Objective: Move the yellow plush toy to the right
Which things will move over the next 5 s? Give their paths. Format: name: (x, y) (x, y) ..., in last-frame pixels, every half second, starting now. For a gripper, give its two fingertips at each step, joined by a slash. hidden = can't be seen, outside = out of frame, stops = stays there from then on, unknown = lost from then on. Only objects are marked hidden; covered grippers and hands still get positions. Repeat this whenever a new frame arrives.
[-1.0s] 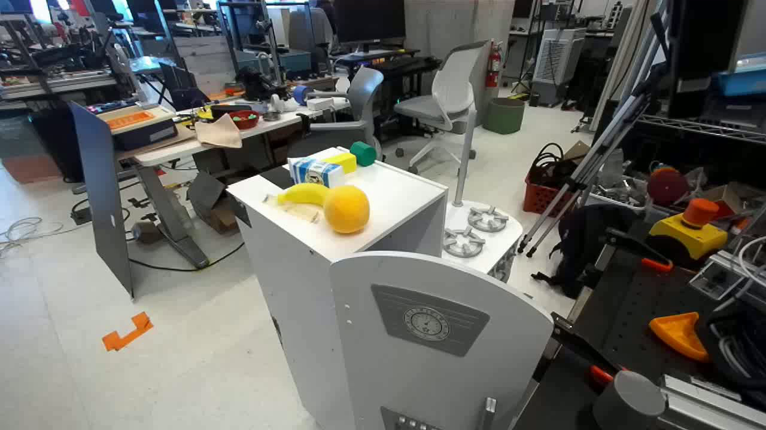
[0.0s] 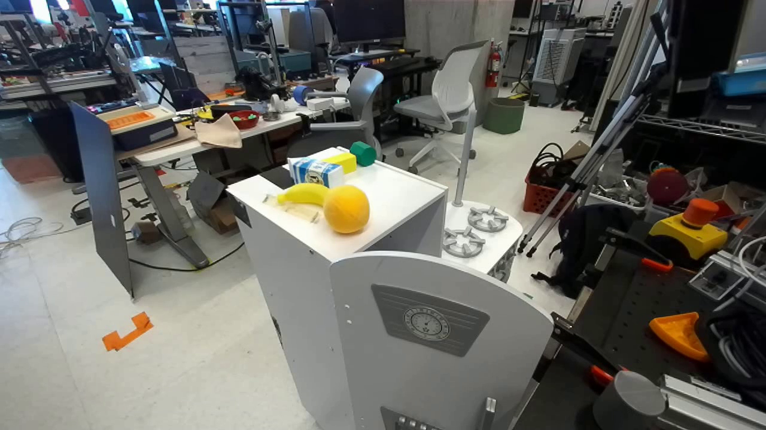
round yellow-orange plush toy: (346, 209) (346, 209) (346, 209) (346, 209) (346, 209) (345, 208) (341, 210) (355, 204) (373, 169) (379, 155) (373, 163)
gripper: (682, 67)/(686, 112) (667, 75)/(668, 114) (524, 93)/(489, 114) (421, 129)/(366, 145) (367, 181)/(308, 199) (358, 192)/(301, 210) (351, 197)/(324, 206) (358, 197)/(349, 200) (378, 156)/(370, 158) (386, 145)/(378, 146) (378, 157)/(370, 158)

